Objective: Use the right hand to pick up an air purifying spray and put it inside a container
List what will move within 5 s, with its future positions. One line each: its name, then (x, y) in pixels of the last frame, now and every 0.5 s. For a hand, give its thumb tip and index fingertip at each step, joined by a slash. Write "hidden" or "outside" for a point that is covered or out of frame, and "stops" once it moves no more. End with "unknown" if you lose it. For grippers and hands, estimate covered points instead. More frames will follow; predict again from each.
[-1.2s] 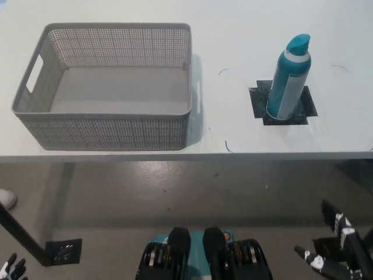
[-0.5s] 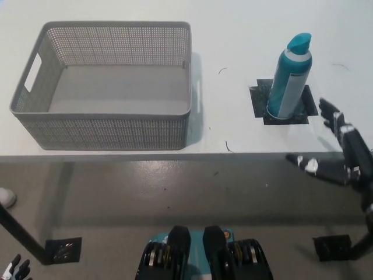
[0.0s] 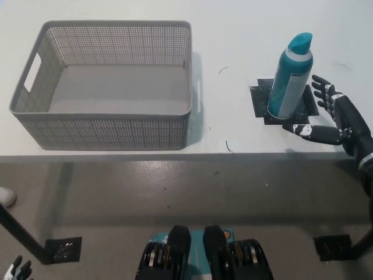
teal spray can: (290, 79) (290, 79) (289, 78) (286, 75) (291, 67) (281, 25) (190, 16) (131, 53) (125, 82) (129, 85) (130, 83)
grey plastic basket: (106, 86) (106, 86) (106, 86) (106, 86) (106, 86) (106, 86) (106, 86) (107, 90) (108, 95) stops
right robot hand: (283, 127)/(313, 76) (282, 120)/(318, 76) (274, 107)/(313, 71) (264, 82)/(301, 58) (279, 61)/(309, 57) (273, 20)/(299, 22) (174, 9)/(206, 0) (110, 50)/(145, 30) (107, 82)/(135, 51) (112, 65)/(132, 21) (147, 50)/(168, 0)
left robot hand: (19, 279)/(21, 256) (17, 279)/(19, 255) (16, 279)/(17, 255) (16, 279)/(17, 254) (17, 279)/(17, 254) (19, 279)/(20, 252) (25, 279)/(27, 249) (30, 279)/(33, 249) (32, 279)/(35, 249) (34, 279)/(38, 250) (35, 279)/(39, 252)

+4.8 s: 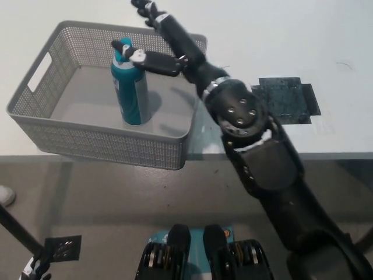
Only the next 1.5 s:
right robot hand: (112, 43)/(132, 0) (198, 60)/(222, 0) (299, 231)/(327, 180) (328, 279)/(339, 261)
left robot hand: (36, 279)/(40, 251) (34, 279)/(38, 253) (28, 279)/(33, 254) (21, 279)/(22, 256)

